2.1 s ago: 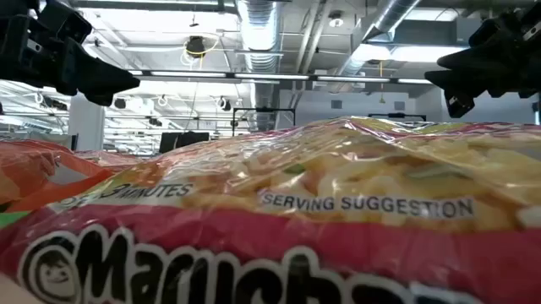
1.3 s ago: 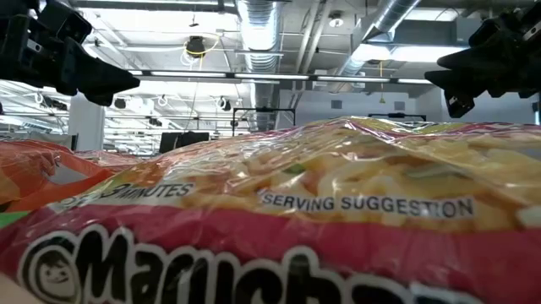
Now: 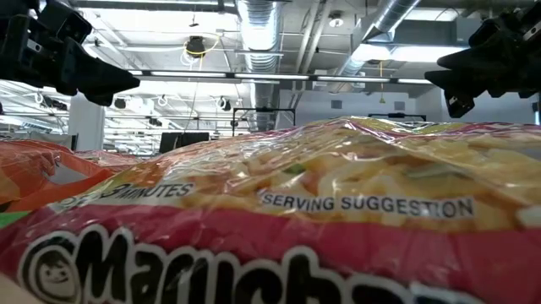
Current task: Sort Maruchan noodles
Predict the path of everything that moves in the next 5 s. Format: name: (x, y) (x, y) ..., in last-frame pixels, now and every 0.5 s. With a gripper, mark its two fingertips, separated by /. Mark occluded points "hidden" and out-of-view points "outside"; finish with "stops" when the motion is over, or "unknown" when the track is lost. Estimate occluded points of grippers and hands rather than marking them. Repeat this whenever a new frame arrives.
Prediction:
robot's right gripper: (438, 65)/(426, 80) (438, 65)/(426, 80) (438, 63)/(425, 78) (436, 41)/(424, 59) outside outside (419, 6)/(421, 24) (432, 59)/(438, 73) (440, 103)/(445, 112) (445, 124)/(446, 132) (452, 146)/(452, 156)

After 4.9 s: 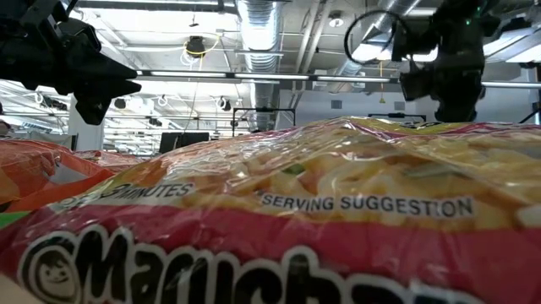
robot's right gripper: (450, 142)/(451, 152) (451, 151)/(451, 161) (457, 178)/(456, 185) (466, 193)/(465, 196) (456, 160)/(456, 165) (474, 134)/(474, 148) (492, 183)/(489, 183) (492, 196)/(493, 195) (488, 182)/(488, 182) (438, 131)/(438, 131) (399, 101)/(399, 101)

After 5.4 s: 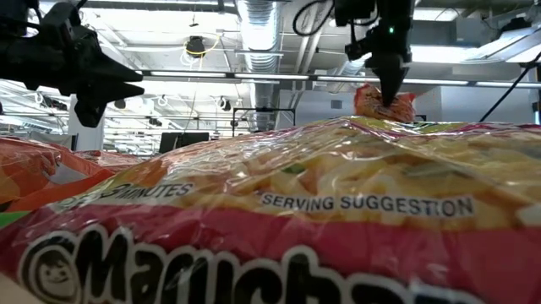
robot's left gripper: (143, 91)/(142, 81) (144, 93)/(145, 84) (144, 95)/(146, 86) (144, 95)/(146, 86) (144, 95)/(146, 86) (144, 95)/(146, 86) (144, 95)/(146, 87) (144, 83)/(143, 72) (142, 66)/(137, 44) (115, 14)/outside outside
robot's right gripper: (388, 105)/(388, 105) (381, 119)/(381, 119) (380, 145)/(380, 145) (383, 151)/(383, 149) (386, 151)/(385, 144) (380, 138)/(380, 131) (366, 113)/(371, 109) (359, 101)/(365, 99) (360, 89)/(370, 91) (364, 76)/(377, 80) (344, 57)/(360, 67)

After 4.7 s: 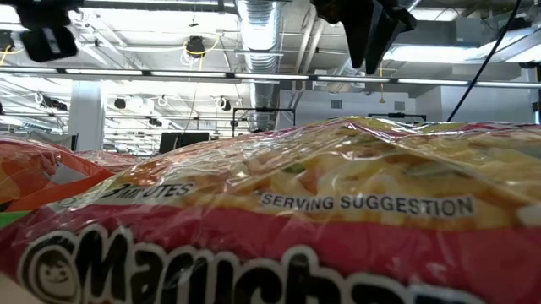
orange ramen packet: (38, 176) (38, 176) (38, 176) (38, 176) (38, 176) (43, 172) (43, 168) (49, 168) stops
black Maruchan noodle packet: hidden hidden hidden hidden hidden hidden hidden hidden (7, 46) (63, 38) (139, 10)
robot's left gripper: (79, 3)/outside outside outside outside outside outside outside outside outside outside outside
robot's right gripper: (358, 70)/(372, 75) (348, 51)/(364, 63) (350, 47)/(366, 59) (351, 47)/(367, 59) (353, 46)/(368, 59) (353, 46)/(368, 59) (352, 46)/(367, 59) (314, 22)/(329, 43) outside outside outside

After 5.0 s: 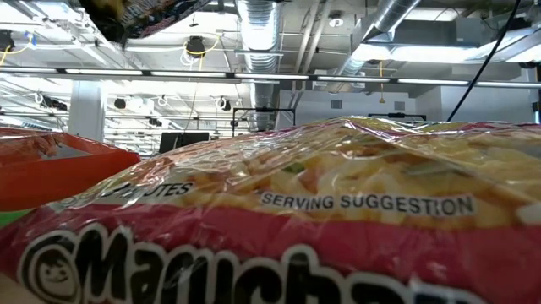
black Maruchan noodle packet: (139, 10) (171, 9) (187, 5) (190, 6) (187, 5) (206, 25) (231, 51) (256, 77) (273, 90) (278, 110) (279, 124)
robot's left gripper: outside outside outside outside outside outside outside outside (201, 11)/(204, 3) (196, 20)/(201, 13) (194, 24)/(199, 17)
robot's right gripper: outside outside outside outside outside outside (249, 42)/(249, 43) (269, 65)/(269, 66) (280, 79)/(280, 79) (287, 105)/(287, 106) (286, 116)/(286, 116)

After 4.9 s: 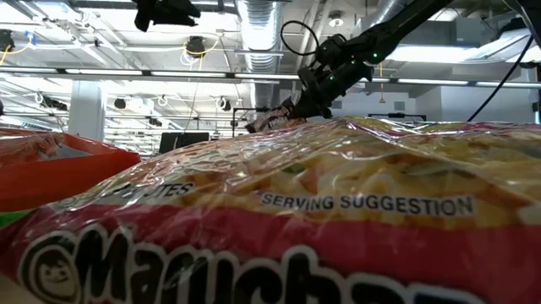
black Maruchan noodle packet: (278, 122) (279, 129) (277, 136) (274, 142) hidden hidden hidden hidden hidden hidden hidden
robot's right gripper: (287, 117)/(287, 117) (287, 122)/(287, 122) (284, 129)/(284, 130) (282, 131)/(286, 134) (287, 138)/(292, 140) (289, 140)/(290, 140) (290, 145)/(293, 146) (286, 158)/(289, 158) (293, 152)/(297, 153) (295, 135)/(303, 136) (315, 110)/(322, 118)

